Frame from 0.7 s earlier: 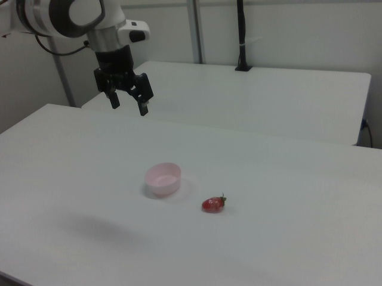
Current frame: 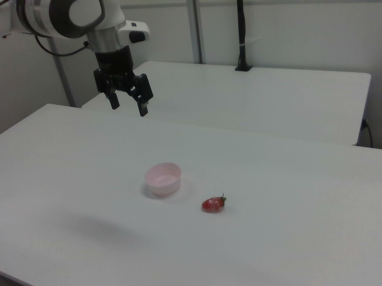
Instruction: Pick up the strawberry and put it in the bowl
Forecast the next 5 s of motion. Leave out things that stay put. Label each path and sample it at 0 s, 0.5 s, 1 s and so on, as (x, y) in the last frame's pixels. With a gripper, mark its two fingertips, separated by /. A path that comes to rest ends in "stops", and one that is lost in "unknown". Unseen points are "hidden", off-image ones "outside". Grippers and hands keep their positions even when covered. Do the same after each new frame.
red strawberry: (214, 204) (214, 204) (214, 204) (214, 204) (214, 204) (214, 204) (211, 194) (206, 182) (175, 161) (171, 168) (167, 175)
black robot gripper: (116, 108)/(143, 115) (153, 131)/(178, 142) (190, 154)/(212, 169) (199, 170)/(215, 185) (204, 186)/(214, 199) (209, 202)/(213, 213) (207, 194)/(210, 203) (202, 184)/(204, 192) (173, 164)/(175, 170) (161, 151)/(166, 160) (149, 138)/(157, 150)

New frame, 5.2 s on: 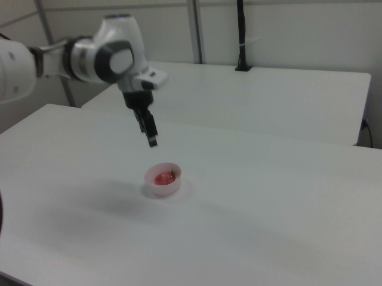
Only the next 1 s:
black robot gripper: (144, 132)/(153, 146) (130, 122)/(146, 133) (117, 111)/(138, 120)

